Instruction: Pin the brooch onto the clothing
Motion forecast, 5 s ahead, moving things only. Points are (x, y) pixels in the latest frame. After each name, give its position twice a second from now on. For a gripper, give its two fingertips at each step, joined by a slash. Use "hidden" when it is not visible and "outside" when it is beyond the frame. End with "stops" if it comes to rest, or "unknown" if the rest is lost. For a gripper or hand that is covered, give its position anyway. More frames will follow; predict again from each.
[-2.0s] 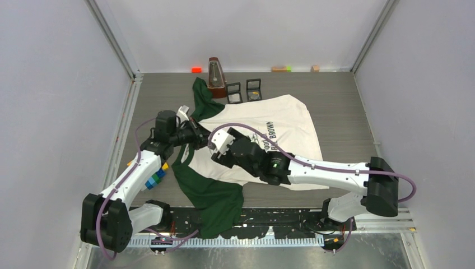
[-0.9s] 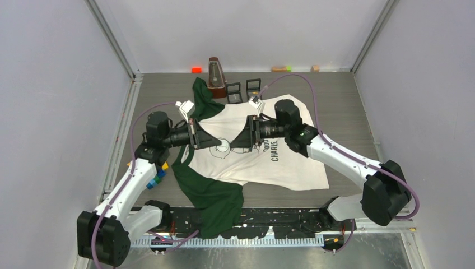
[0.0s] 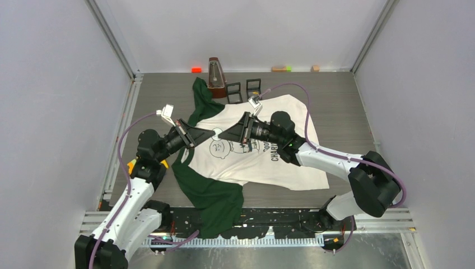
round white brooch: (217, 134) (216, 133) (231, 133) (239, 154) (240, 165) (239, 168) (239, 166) (238, 156) (238, 143) stops
robot's left gripper: (213, 131)/(214, 131) (213, 131)/(213, 131) (210, 137)/(218, 134) (223, 153)/(228, 158) (237, 162)/(239, 165) (238, 162)/(239, 164) (239, 164)/(239, 164) (234, 151)/(234, 151) (235, 142)/(235, 142) stops
robot's right gripper: (219, 136)/(220, 136) (219, 133)/(219, 133) (233, 131)/(233, 131) (244, 153)/(244, 153) (241, 165)/(241, 165) (241, 165)/(241, 165) (242, 165)/(242, 165) (244, 151)/(250, 148) (241, 137)/(242, 138) (241, 139)/(241, 140) (240, 140)/(240, 142)

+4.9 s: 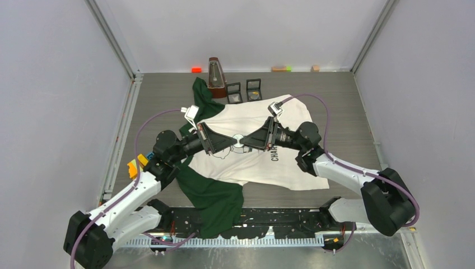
round white brooch: (238, 140) (238, 143) (238, 146) (222, 141) (205, 143) (201, 146) (200, 149) (200, 152) (197, 155) (195, 157) (194, 158)
robot's left gripper: (236, 139)/(236, 139) (237, 142)/(237, 142) (236, 145)/(237, 145) (224, 141)/(224, 141) (200, 144)/(200, 144) (198, 146)/(199, 146) (198, 148)/(199, 148) (198, 152)/(198, 152) (193, 152)/(194, 152) (192, 156)/(192, 156) (192, 157)/(193, 157)
robot's right gripper: (240, 140)/(240, 142) (239, 143)/(240, 144) (241, 145)/(243, 147) (247, 137)/(253, 138) (271, 153)/(284, 157) (283, 164)/(296, 168) (291, 160)/(305, 166) (276, 152)/(290, 155) (226, 160)/(237, 158) (216, 165)/(224, 163) (216, 167)/(221, 165)

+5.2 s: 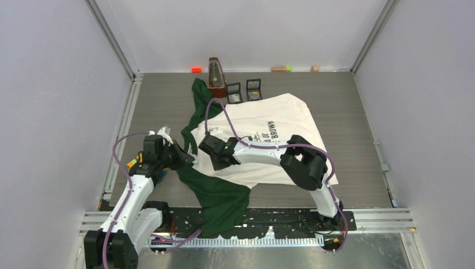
robot's left gripper: (192, 158)/(193, 158) (198, 166)/(198, 166) (203, 164)/(203, 164) (206, 165)/(207, 164) stops
robot's right gripper: (218, 166)/(220, 166) (217, 166)/(217, 166) (218, 165)/(218, 165) (214, 164)/(214, 164) (213, 165)/(213, 165) (213, 164)/(213, 164) (211, 167)/(211, 167) (211, 170)/(211, 170) (212, 170)/(212, 170) (211, 166)/(211, 166) (211, 171)/(211, 171)

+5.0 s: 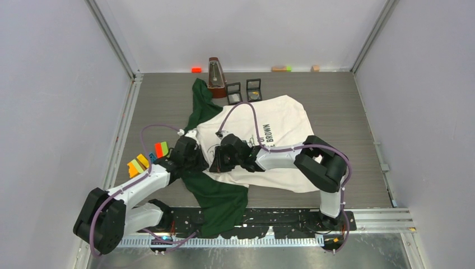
white and green Charlie Brown shirt: (246, 155) (245, 156) (245, 157) (245, 157) (245, 158) (247, 161) (249, 164) (249, 166) (248, 167) (247, 170) (246, 171)
round white brooch: hidden hidden hidden (210, 165) (215, 162) (218, 156) (219, 155) (220, 157) (220, 157) (220, 159) (220, 161)
robot's left gripper: (207, 165)/(207, 165) (206, 167)/(206, 166) (205, 165)/(205, 165) (205, 164)/(205, 164) (213, 160)/(214, 160) (216, 157)/(216, 157) (217, 154)/(217, 155) (218, 155)/(218, 155) (218, 155)/(218, 155) (219, 157)/(219, 158) (220, 160)/(220, 160)
robot's right gripper: (211, 171)/(211, 171) (210, 175)/(210, 175) (210, 176)/(210, 176) (214, 173)/(221, 172) (229, 162)/(237, 155) (229, 167)/(235, 158) (224, 166)/(228, 157) (223, 164)/(225, 158) (221, 161)/(222, 157) (220, 163)/(220, 161) (220, 166)/(220, 165)

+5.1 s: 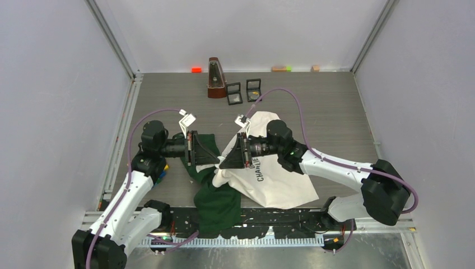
round white brooch: (220, 161) (220, 160) (220, 156) (220, 160) (218, 165) (211, 172) (206, 176) stops
robot's left gripper: (220, 160)/(220, 160) (220, 159)/(220, 159) (221, 155)/(221, 155) (220, 155)/(220, 155) (217, 163)/(218, 163) (209, 157)/(219, 163) (181, 125)/(201, 126) (170, 125)/(192, 126) stops
robot's right gripper: (220, 166)/(220, 165) (221, 163)/(221, 162) (222, 158)/(222, 157) (223, 157)/(224, 156) (229, 150)/(233, 146) (236, 142)/(245, 139) (248, 110)/(263, 109) (252, 100)/(265, 97) (248, 97)/(261, 94) stops

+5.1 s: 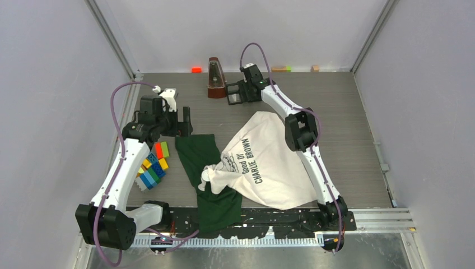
robot's left gripper: (170, 127)/(192, 129) (170, 127)/(192, 129) (171, 128)/(193, 129) (191, 135)/(207, 131) (208, 144)/(216, 137) (218, 140)/(221, 137) (225, 144)/(226, 143) (222, 142)/(222, 142) (223, 146)/(223, 146) (228, 148)/(229, 148) (232, 148)/(233, 148)
robot's right gripper: (246, 99)/(257, 95) (247, 98)/(255, 95) (244, 101)/(253, 98) (233, 122)/(242, 118) (224, 146)/(232, 140) (224, 147)/(232, 141) (225, 148)/(232, 142) (225, 148)/(237, 140) (236, 128)/(244, 131) (233, 139)/(238, 144) (231, 144)/(235, 147)

